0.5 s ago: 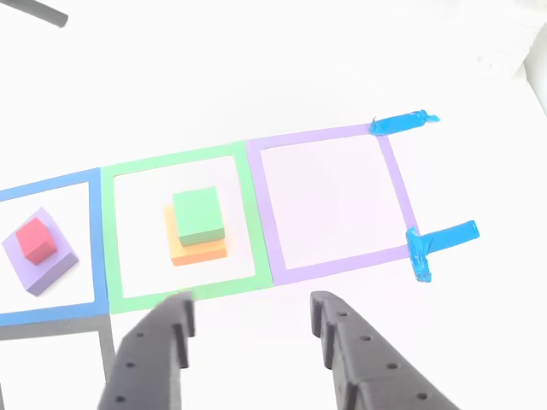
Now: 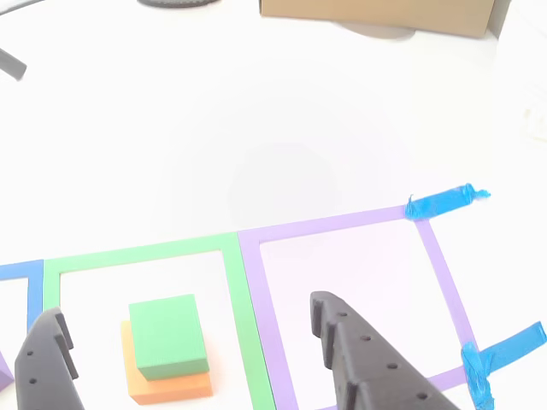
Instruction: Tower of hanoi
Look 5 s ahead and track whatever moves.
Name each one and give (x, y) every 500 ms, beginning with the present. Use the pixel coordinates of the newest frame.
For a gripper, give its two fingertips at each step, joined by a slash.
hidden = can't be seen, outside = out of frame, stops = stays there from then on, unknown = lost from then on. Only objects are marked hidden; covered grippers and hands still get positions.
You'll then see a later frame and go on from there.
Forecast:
green cube: (169, 337) (180, 335) (190, 334) (189, 333) (186, 331) (186, 329) (202, 328) (219, 326) (236, 323) (255, 314) (255, 314)
black robot gripper: (54, 312)/(320, 296) (53, 312)/(320, 296) (53, 312)/(320, 296) (56, 311)/(320, 296) (61, 310)/(320, 296) (69, 308)/(320, 296) (96, 305)/(320, 296) (122, 301)/(320, 296) (151, 298)/(320, 296) (180, 296)/(321, 296) (180, 296)/(321, 296)

